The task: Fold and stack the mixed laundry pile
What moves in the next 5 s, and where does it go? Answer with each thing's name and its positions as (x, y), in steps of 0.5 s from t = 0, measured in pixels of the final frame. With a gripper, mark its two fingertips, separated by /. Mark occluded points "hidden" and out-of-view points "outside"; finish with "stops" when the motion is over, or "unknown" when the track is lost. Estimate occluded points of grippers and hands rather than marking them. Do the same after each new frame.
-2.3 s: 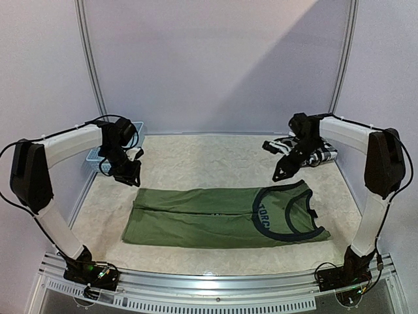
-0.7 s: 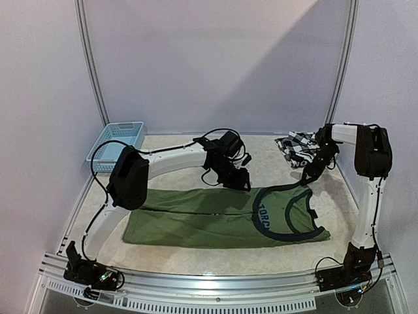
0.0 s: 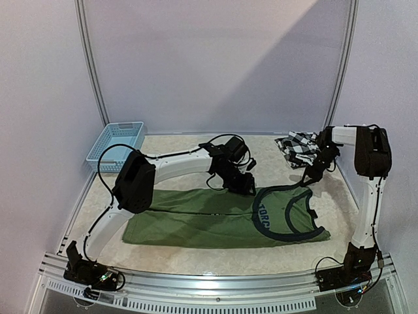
green tank top: (223, 217) (224, 218) (224, 217) (223, 218) (223, 218) (223, 218) (222, 218) (222, 218) (221, 218) (221, 218) (215, 206)
robot's left gripper: (247, 194)/(255, 195) (246, 196)/(253, 197) (245, 197)/(253, 198) (244, 198)/(252, 199) (244, 198)/(251, 199) (244, 198)/(251, 199) (239, 198)/(247, 200) (206, 169)/(217, 175) (172, 206)/(181, 215) (159, 224)/(169, 233) (162, 233)/(172, 240)
robot's right gripper: (302, 186)/(302, 185) (305, 190)/(305, 189) (307, 183)/(307, 181) (310, 191)/(310, 188) (311, 182)/(311, 181) (311, 187)/(311, 186) (318, 196)/(317, 190) (327, 156)/(331, 141) (299, 206)/(301, 198) (293, 215)/(296, 210) (277, 184)/(279, 180)

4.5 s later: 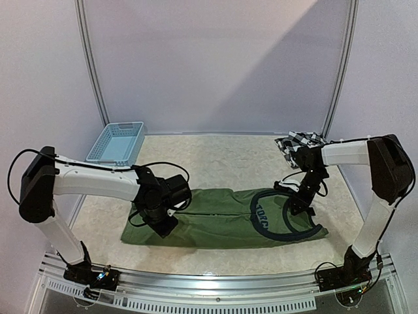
green tank top: (221, 218) (214, 205) (210, 202) (210, 201) (210, 202) (210, 203) (211, 203) (210, 204) (200, 212) (204, 212) (214, 209)
robot's left gripper: (159, 226)/(169, 234) (162, 232)/(172, 239) (154, 229)/(169, 243) (152, 244)/(161, 254) (160, 255)/(160, 255) (166, 251)/(166, 251) (167, 250)/(167, 250) (181, 251)/(181, 251) (195, 257)/(195, 257) (227, 248)/(227, 248) (243, 227)/(254, 241)
robot's right gripper: (293, 214)/(296, 209) (275, 182)/(278, 178) (268, 171)/(273, 163) (279, 169)/(285, 161) (274, 190)/(280, 183) (270, 188)/(276, 181) (262, 176)/(268, 169) (251, 171)/(256, 166) (228, 170)/(231, 163) (219, 160)/(222, 151) (230, 150)/(235, 136)

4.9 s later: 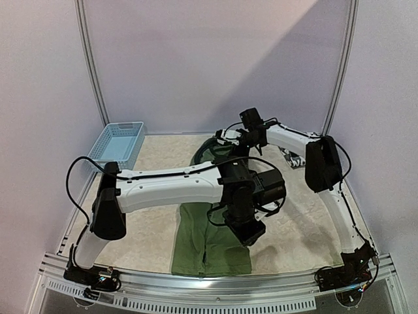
robot's left gripper: (243, 233)/(252, 245) (193, 131)/(208, 134) (190, 150)/(203, 149) (190, 151)/(200, 147) (197, 149)/(203, 146) (200, 148)/(203, 145) (201, 148)/(201, 148) (195, 148)/(195, 148) (196, 141)/(196, 141) (184, 141)/(192, 136) (155, 133)/(170, 136)
robot's right gripper: (228, 156)/(233, 142) (243, 129)/(249, 123) (241, 146)/(245, 146) (248, 142)/(254, 144) (247, 148)/(253, 150) (246, 148)/(250, 150) (244, 150)/(244, 150) (246, 146)/(246, 147) (245, 143)/(245, 143) (250, 138)/(257, 141) (271, 151)/(277, 147)

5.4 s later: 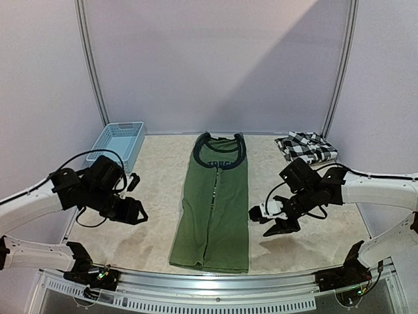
green tank top: (214, 206) (214, 206) (214, 206) (215, 205) (217, 203) (220, 200) (221, 191) (222, 179) (221, 178) stops
robot's left gripper: (135, 217)/(148, 219) (145, 246)/(157, 244) (167, 253)/(178, 251) (171, 256)/(181, 255) (178, 261)/(180, 261) (194, 242)/(194, 242) (192, 210)/(192, 210) (191, 181)/(191, 181) (195, 172)/(195, 172) (194, 168)/(194, 168) (187, 167)/(197, 164)
robot's right gripper: (264, 236)/(261, 224) (259, 271)/(250, 262) (245, 268)/(239, 261) (245, 270)/(243, 268) (248, 268)/(247, 267) (256, 255)/(256, 254) (255, 219)/(255, 218) (253, 174)/(253, 173) (245, 166)/(246, 166) (241, 169)/(241, 169) (237, 166)/(241, 160)

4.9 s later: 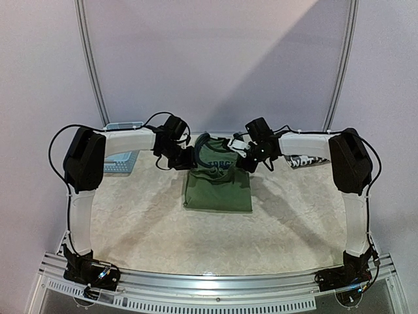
robot's left gripper: (191, 167)/(196, 166) (152, 128)/(175, 124) (185, 189)/(190, 204) (191, 192)/(192, 206) (186, 192)/(187, 205) (190, 198)/(189, 211) (196, 200)/(195, 210) (194, 201)/(194, 201) (199, 197)/(199, 198) (195, 176)/(196, 177) (196, 151)/(196, 152)
robot's right gripper: (237, 166)/(240, 161) (257, 152)/(264, 141) (256, 214)/(254, 201) (250, 214)/(248, 202) (246, 216)/(244, 207) (245, 207)/(245, 206) (247, 206)/(247, 206) (248, 206)/(248, 205) (259, 199)/(259, 198) (257, 171)/(257, 170) (248, 149)/(248, 148)

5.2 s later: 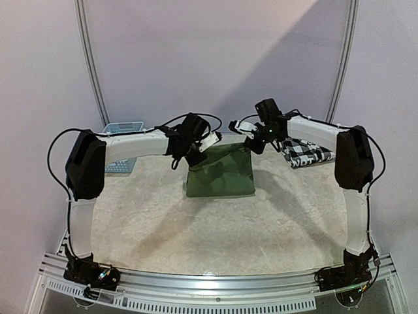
green tank top: (221, 172) (219, 172) (219, 172) (219, 172) (219, 172) (219, 172) (230, 169) (250, 164) (264, 151) (283, 144) (291, 139)
robot's left gripper: (196, 151)/(197, 152) (192, 142)/(199, 151) (179, 127)/(194, 133) (185, 156)/(196, 152) (199, 168)/(207, 163) (200, 168)/(208, 162) (200, 168)/(208, 163) (190, 155)/(198, 150) (182, 166)/(192, 162) (181, 171)/(191, 167) (182, 173)/(193, 169)
robot's right gripper: (245, 145)/(245, 145) (241, 151)/(248, 140) (254, 139)/(263, 137) (250, 166)/(260, 172) (243, 165)/(251, 173) (235, 165)/(242, 173) (233, 172)/(234, 172) (262, 161)/(263, 162) (275, 141)/(276, 141) (293, 133)/(295, 133) (299, 126)/(300, 126)

